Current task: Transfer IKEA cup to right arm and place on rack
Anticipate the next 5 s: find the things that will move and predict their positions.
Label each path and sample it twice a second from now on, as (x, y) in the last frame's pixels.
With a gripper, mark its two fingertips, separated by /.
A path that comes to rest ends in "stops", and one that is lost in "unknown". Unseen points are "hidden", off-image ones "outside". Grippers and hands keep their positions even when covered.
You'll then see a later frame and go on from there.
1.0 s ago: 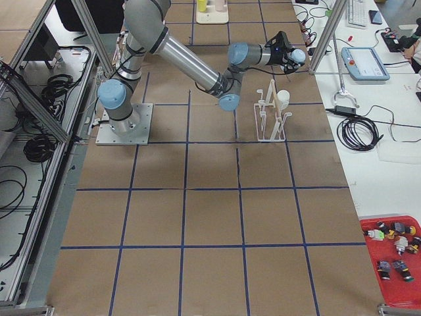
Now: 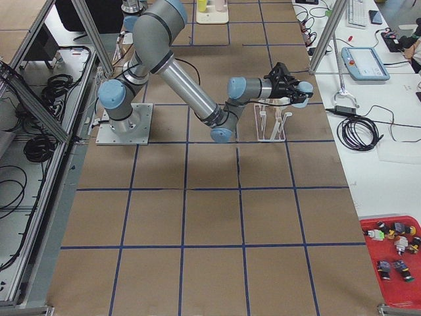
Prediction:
light blue cup: (302, 94) (300, 100) (297, 105) (295, 108) (292, 112) (288, 119) stops
robot's right gripper: (307, 84)/(313, 95) (305, 91)/(311, 101) (303, 96)/(308, 106) (299, 99)/(304, 110) (298, 101)/(303, 112) (296, 100)/(302, 115) (298, 97)/(304, 113) (291, 88)/(296, 106) (274, 70)/(277, 89) (249, 53)/(251, 71) (231, 43)/(232, 59)

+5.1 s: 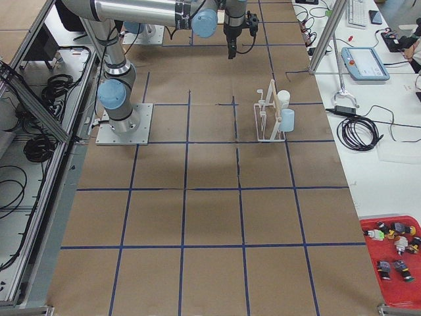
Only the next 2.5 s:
robot's right gripper: (230, 42)/(231, 59) (222, 39)/(221, 53) (218, 42)/(216, 55) stops

